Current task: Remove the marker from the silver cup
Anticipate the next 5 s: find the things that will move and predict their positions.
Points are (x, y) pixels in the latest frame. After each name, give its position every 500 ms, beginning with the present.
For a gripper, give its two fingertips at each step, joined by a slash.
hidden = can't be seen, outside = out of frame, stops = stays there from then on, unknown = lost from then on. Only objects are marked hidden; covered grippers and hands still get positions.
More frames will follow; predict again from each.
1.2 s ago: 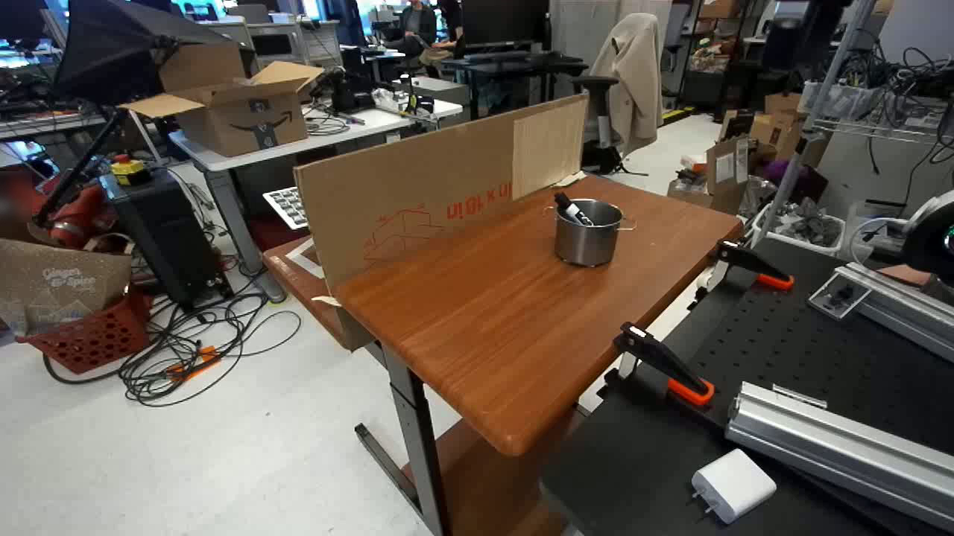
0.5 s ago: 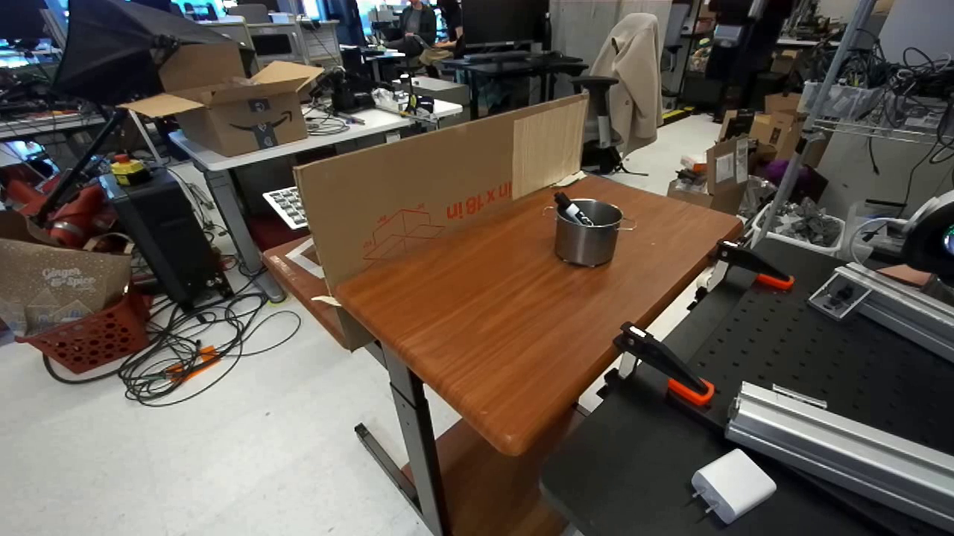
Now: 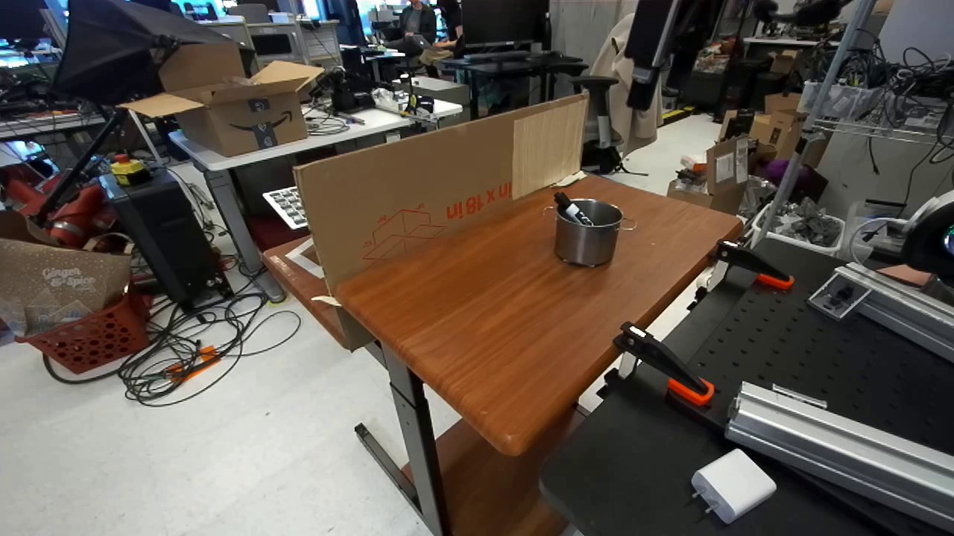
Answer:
black and white marker: (581, 223) (581, 223) (581, 223) (581, 223) (581, 223) (583, 222) (584, 208) (576, 173) (557, 166) (547, 199) (529, 238)
gripper: (675, 86)/(641, 105) (615, 123)/(586, 142) (584, 156)/(560, 173) (572, 177)/(548, 195) (563, 194)/(547, 207) (561, 198)/(556, 202) (563, 186)/(559, 190) (555, 142)/(551, 146) (525, 118)/(519, 122) (520, 166)/(515, 172) (501, 208)/(495, 213)

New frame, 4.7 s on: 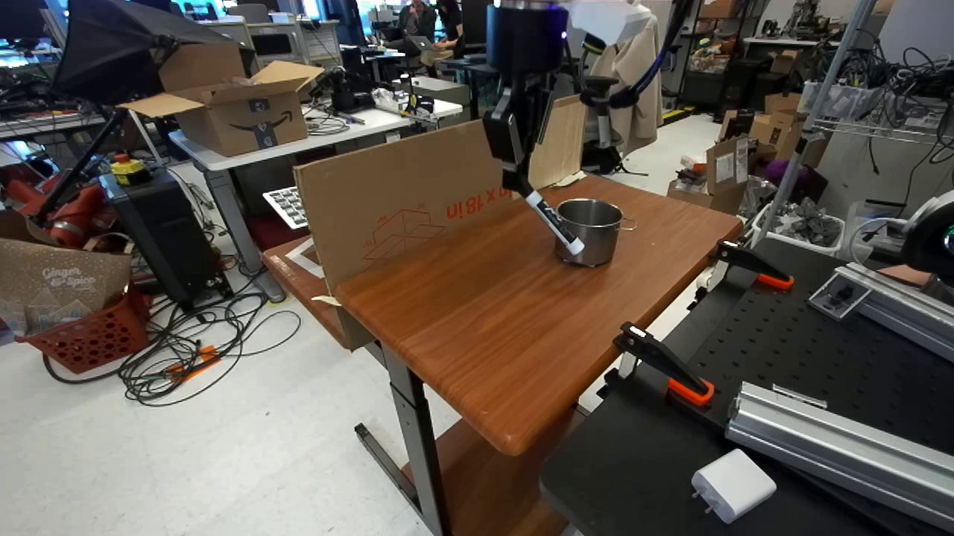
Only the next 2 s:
black and white marker: (547, 214) (521, 249) (513, 270) (507, 274) (502, 278)
gripper: (518, 183)/(512, 188) (492, 219)/(486, 224) (481, 250)/(475, 256) (477, 264)/(471, 270) (475, 263)/(463, 273)

